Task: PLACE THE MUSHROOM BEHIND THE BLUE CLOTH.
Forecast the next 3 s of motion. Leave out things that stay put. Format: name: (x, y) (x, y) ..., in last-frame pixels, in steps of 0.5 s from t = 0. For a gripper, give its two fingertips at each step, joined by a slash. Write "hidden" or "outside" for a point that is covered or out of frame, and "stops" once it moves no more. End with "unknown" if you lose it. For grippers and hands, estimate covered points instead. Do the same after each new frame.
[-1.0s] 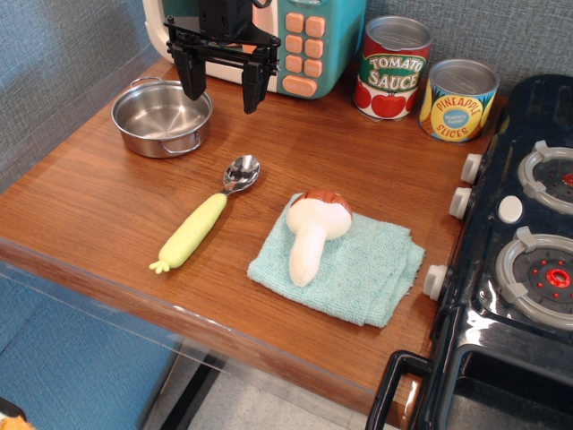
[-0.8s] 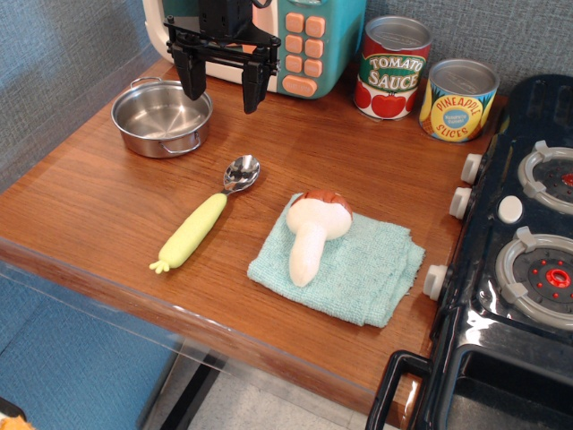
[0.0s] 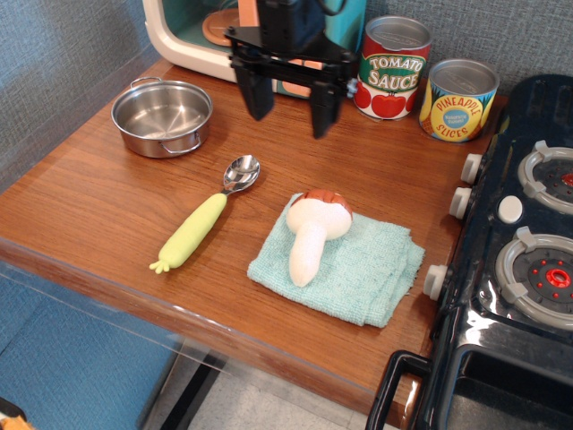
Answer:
toy mushroom: (316, 233) (316, 234) (316, 236) (328, 180) (352, 147) (355, 153) (368, 157)
light blue cloth: (336, 261) (341, 263) (350, 268) stops
black robot gripper: (259, 119)/(319, 137) (284, 176)/(340, 199) (295, 219)/(342, 244) (309, 166)/(350, 185) (334, 135)/(371, 151) (329, 126)/(380, 150) (321, 90)/(377, 113)

